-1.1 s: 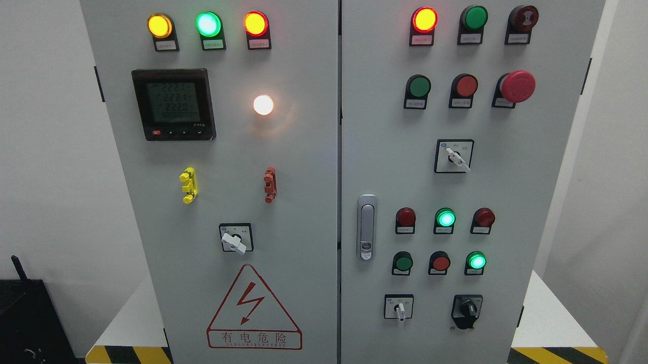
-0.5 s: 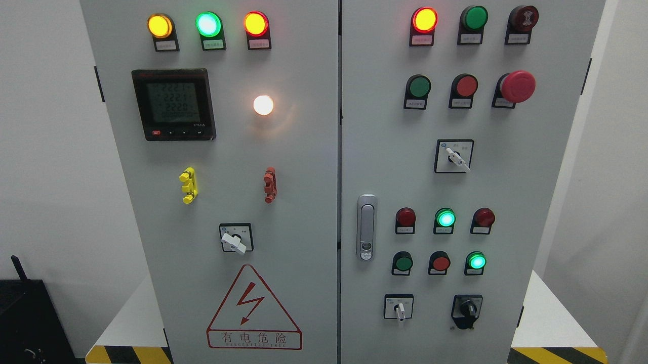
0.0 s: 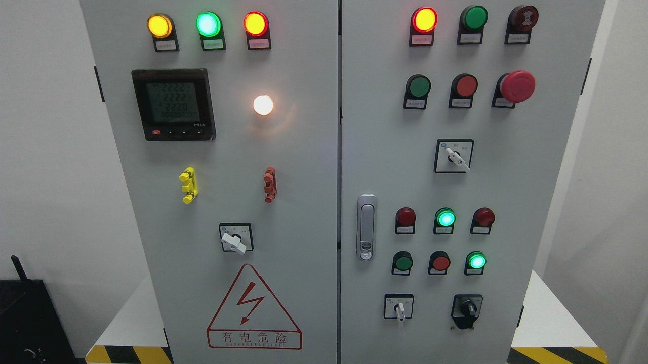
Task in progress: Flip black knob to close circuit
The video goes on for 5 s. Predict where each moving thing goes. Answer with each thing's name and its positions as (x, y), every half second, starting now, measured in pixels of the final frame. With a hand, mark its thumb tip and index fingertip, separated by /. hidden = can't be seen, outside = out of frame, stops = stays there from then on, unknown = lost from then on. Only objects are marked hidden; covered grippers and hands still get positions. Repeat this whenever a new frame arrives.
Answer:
grey robot hand: outside outside outside outside outside (465, 362)/(508, 354) (457, 351)/(499, 337) (454, 343)/(495, 332) (455, 335)/(495, 326) (456, 327)/(497, 320) (459, 323)/(498, 317)

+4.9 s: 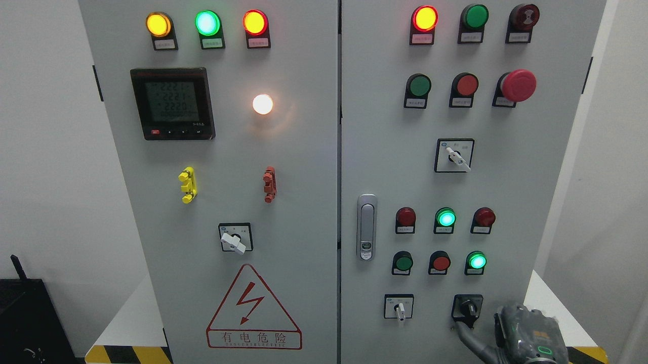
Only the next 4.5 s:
grey robot hand: (459, 323)/(498, 316) (460, 323)/(499, 317) (463, 323)/(503, 317) (468, 323)/(509, 318) (474, 324)/(514, 318) (463, 328)/(503, 323) (456, 341)/(494, 337) (453, 359)/(487, 359) outside outside

